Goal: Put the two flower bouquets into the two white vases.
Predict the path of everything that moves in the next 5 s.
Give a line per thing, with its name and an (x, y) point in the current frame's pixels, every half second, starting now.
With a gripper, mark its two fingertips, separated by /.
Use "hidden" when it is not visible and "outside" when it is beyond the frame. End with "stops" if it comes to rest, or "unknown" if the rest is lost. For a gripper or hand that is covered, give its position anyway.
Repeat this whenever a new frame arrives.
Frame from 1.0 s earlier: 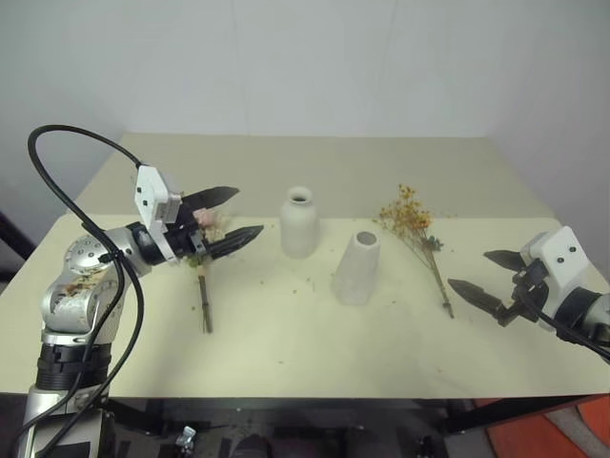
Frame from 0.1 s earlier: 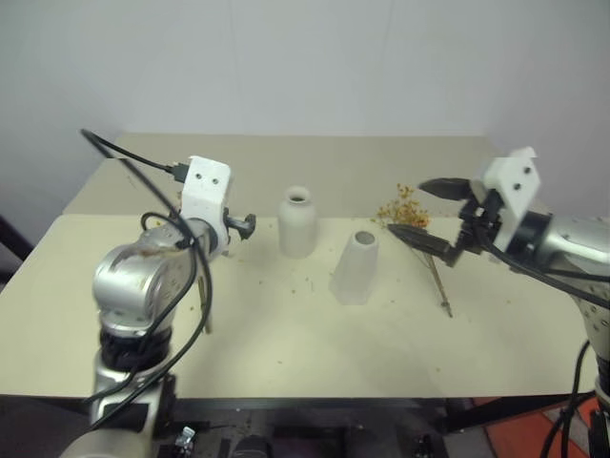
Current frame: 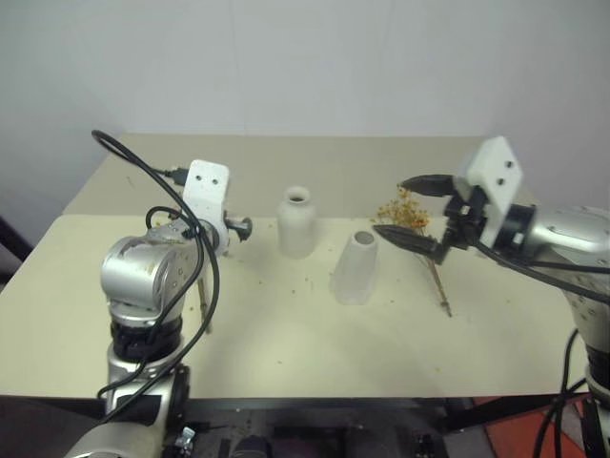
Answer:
pink rose bouquet: (202, 246) (202, 246) (202, 246) (196, 244) (143, 59) (200, 29) (248, 40) (270, 52) (250, 50) (285, 76) (294, 91)
left gripper: (185, 217)/(229, 224) (169, 249)/(212, 248) (181, 262)/(214, 263) (192, 263)/(199, 264) (169, 108)/(175, 109) (225, 52)/(230, 52) (274, 83)/(277, 84) (291, 107)/(296, 108) (279, 104)/(283, 106) (299, 136)/(304, 137) (291, 149)/(316, 150)
right gripper: (399, 184)/(373, 227) (346, 190)/(329, 233) (353, 186)/(334, 229) (362, 184)/(340, 225) (372, 182)/(348, 221) (390, 181)/(359, 219) (402, 175)/(367, 212) (404, 174)/(368, 211) (406, 177)/(369, 214) (407, 177)/(369, 212) (412, 179)/(374, 213)

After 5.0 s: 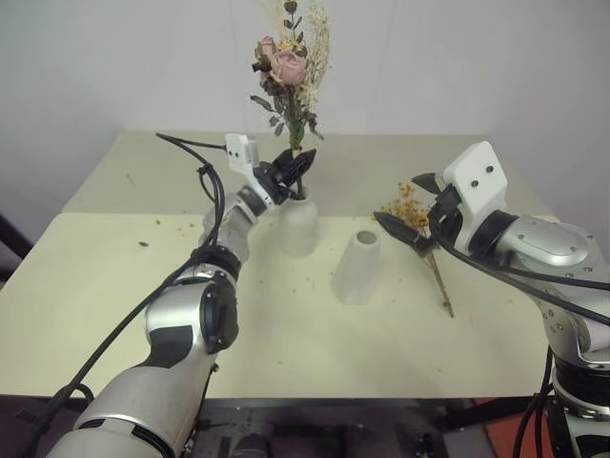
pink rose bouquet: (294, 91) (302, 104) (297, 107) (299, 107) (288, 106) stops
yellow flower bouquet: (417, 237) (417, 237) (417, 237) (416, 236) (409, 233) (412, 229) (471, 129) (469, 59) (426, 81) (413, 100) (397, 119)
left gripper: (291, 149)/(316, 150) (291, 148)/(316, 162) (269, 160)/(284, 189) (272, 182)/(280, 227) (287, 211)/(292, 259) (284, 216)/(291, 264) (283, 218)/(291, 265) (283, 212)/(291, 259) (281, 215)/(290, 261) stops
right gripper: (412, 179)/(374, 213) (412, 180)/(374, 213) (418, 189)/(381, 220) (458, 207)/(426, 243) (431, 223)/(414, 260) (430, 234)/(423, 251) (474, 170)/(469, 177) (444, 90)/(439, 90) (399, 127)/(395, 128) (387, 152)/(383, 154) (375, 180)/(370, 182)

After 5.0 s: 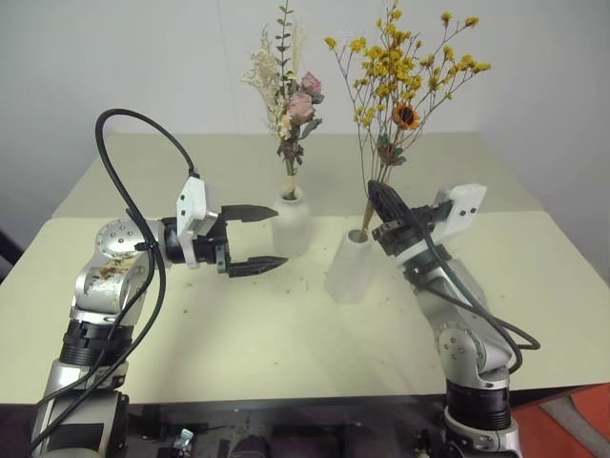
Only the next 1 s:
yellow flower bouquet: (397, 119) (384, 159) (374, 189)
right gripper: (375, 180)/(370, 182) (380, 197)/(358, 205) (396, 215)/(356, 229)

